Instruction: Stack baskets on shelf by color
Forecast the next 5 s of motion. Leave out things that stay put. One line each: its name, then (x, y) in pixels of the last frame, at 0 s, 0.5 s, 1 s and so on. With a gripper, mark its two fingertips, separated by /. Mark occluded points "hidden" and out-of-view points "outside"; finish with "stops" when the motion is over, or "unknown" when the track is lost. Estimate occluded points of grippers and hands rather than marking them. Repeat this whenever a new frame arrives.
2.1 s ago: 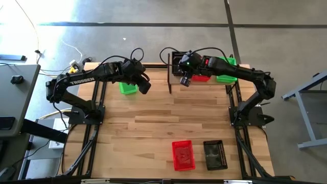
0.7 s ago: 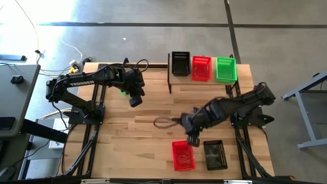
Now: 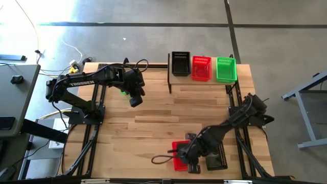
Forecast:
red plastic basket: (183, 155) (183, 155) (183, 155) (183, 155) (183, 154) (183, 153) (183, 150) (182, 144) (182, 138) (181, 140) (181, 143)
red plastic basket: (183, 155) (183, 155) (183, 155) (183, 155) (183, 154) (183, 153) (183, 150) (182, 144) (182, 138) (181, 140) (181, 143)
robot's right gripper: (187, 161)/(187, 156) (188, 172)/(187, 167) (188, 173)/(187, 169) (187, 172)/(187, 167) (188, 170)/(188, 168) (187, 168)/(187, 168) (185, 165)/(185, 165) (185, 158)/(185, 158) (185, 152)/(185, 152) (185, 154)/(185, 154) (184, 155)/(184, 155)

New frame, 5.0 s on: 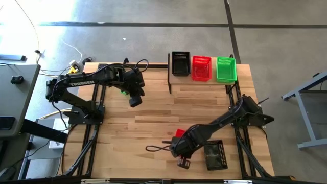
robot's right gripper: (184, 155)/(184, 155) (183, 156)/(183, 156) (182, 157)/(183, 155) (182, 162)/(182, 160) (181, 162)/(181, 160) (181, 163)/(181, 162) (182, 164)/(182, 164) (181, 164)/(181, 164) (180, 158)/(180, 158) (180, 153)/(180, 153) (180, 143)/(180, 143)

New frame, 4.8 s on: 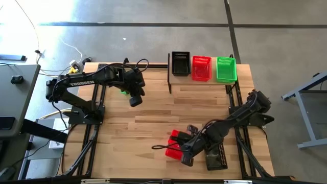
red plastic basket: (177, 145) (176, 147) (175, 147) (175, 146) (175, 146) (174, 145) (174, 140) (181, 122) (192, 96) (204, 69) (207, 60)
robot's right gripper: (180, 147)/(180, 147) (183, 136)/(183, 136) (178, 145)/(178, 143) (175, 163)/(176, 158) (174, 163)/(175, 159) (176, 160)/(176, 160) (176, 156)/(176, 156) (184, 134)/(184, 134) (200, 99)/(200, 99) (211, 74)/(211, 74) (209, 72)/(209, 72)

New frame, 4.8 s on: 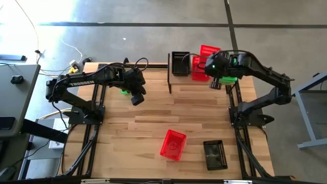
red plastic basket: (208, 59) (204, 63) stops
robot's left gripper: (141, 89)/(142, 92) (141, 89)/(142, 92) (140, 88)/(142, 91) (139, 85)/(141, 88) (139, 85)/(141, 87) (139, 85)/(141, 88) (140, 87)/(141, 90) (140, 89)/(142, 92) (141, 92)/(142, 96) (142, 99)/(143, 102) (142, 106)/(143, 109)
robot's right gripper: (211, 71)/(211, 71) (207, 74)/(207, 74) (205, 73)/(205, 73) (207, 73)/(207, 72) (207, 72)/(207, 68) (209, 75)/(209, 72) (205, 92)/(205, 89) (205, 113)/(207, 110) (211, 138)/(212, 135) (212, 142)/(213, 139) (213, 142)/(213, 139)

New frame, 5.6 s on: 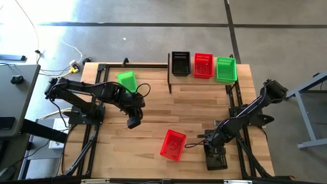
black plastic basket: (215, 155) (211, 154) (201, 150) (185, 135) (173, 122) (166, 121) (162, 119) (159, 117) (159, 115) (158, 109) (160, 101)
robot's left gripper: (140, 114)/(141, 118) (140, 115)/(141, 120) (142, 114)/(141, 120) (144, 113)/(142, 119) (145, 117)/(142, 123) (150, 119)/(146, 125) (151, 119)/(148, 124) (151, 120)/(149, 123) (149, 123)/(149, 124) (150, 120)/(150, 120) (154, 114)/(154, 114)
robot's right gripper: (215, 143)/(215, 140) (217, 143)/(217, 143) (215, 144)/(215, 144) (200, 129)/(200, 129) (186, 120)/(186, 120) (179, 119)/(179, 119) (173, 118)/(173, 118) (173, 117)/(173, 117) (172, 113)/(172, 112) (169, 106)/(171, 103) (174, 91)/(177, 88)

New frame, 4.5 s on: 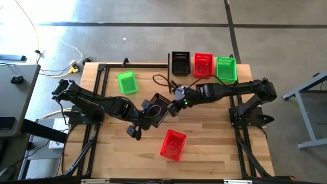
black plastic basket: (158, 110) (160, 103) (162, 76) (160, 41) (166, 30) (171, 36) (175, 45) (179, 54) (180, 57) (181, 59) (181, 61)
robot's left gripper: (150, 121)/(150, 121) (154, 115)/(154, 115) (163, 94)/(163, 94) (163, 55)/(163, 55) (170, 46)/(170, 46) (178, 48)/(178, 48) (182, 63)/(182, 63) (180, 68)/(180, 68) (180, 70)/(180, 70) stops
robot's right gripper: (169, 106)/(171, 104) (173, 92)/(176, 90) (184, 76)/(186, 73) (190, 68)/(193, 65) (196, 62)/(200, 59) (199, 60)/(202, 58) (202, 61)/(206, 60) stops

